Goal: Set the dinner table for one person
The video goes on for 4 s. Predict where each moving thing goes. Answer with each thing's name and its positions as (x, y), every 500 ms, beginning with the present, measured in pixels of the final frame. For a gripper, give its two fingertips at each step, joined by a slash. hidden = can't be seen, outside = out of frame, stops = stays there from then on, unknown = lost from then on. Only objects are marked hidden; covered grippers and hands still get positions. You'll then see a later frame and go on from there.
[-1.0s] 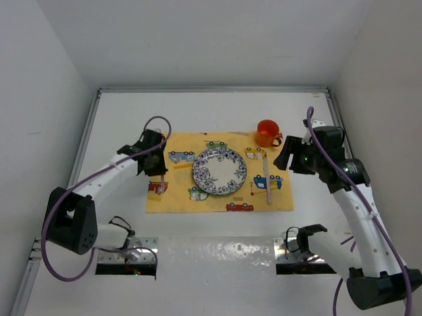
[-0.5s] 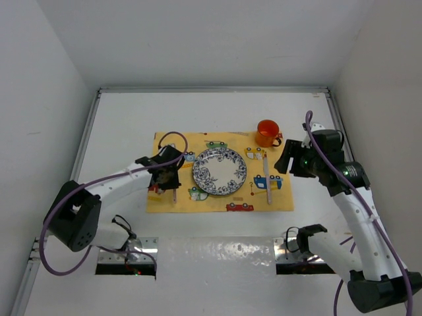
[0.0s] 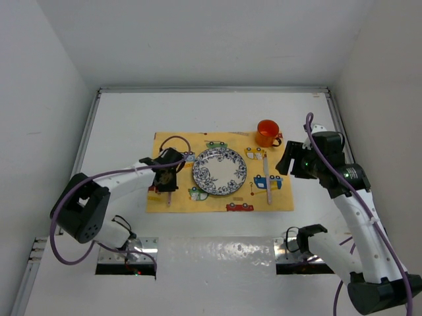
robot's left gripper: (169, 190)/(171, 190) (168, 188)/(170, 188) (168, 188)/(171, 188) (161, 171)/(180, 170) (121, 138)/(145, 130) (97, 130)/(125, 120) (98, 127)/(126, 117) (100, 127)/(128, 117) (102, 127)/(130, 117)
robot's right gripper: (278, 166)/(295, 168) (278, 166)/(295, 169) (278, 167)/(295, 169) (277, 166)/(296, 168) (293, 148)/(314, 153) (313, 142)/(342, 151) (318, 143)/(347, 153) stops

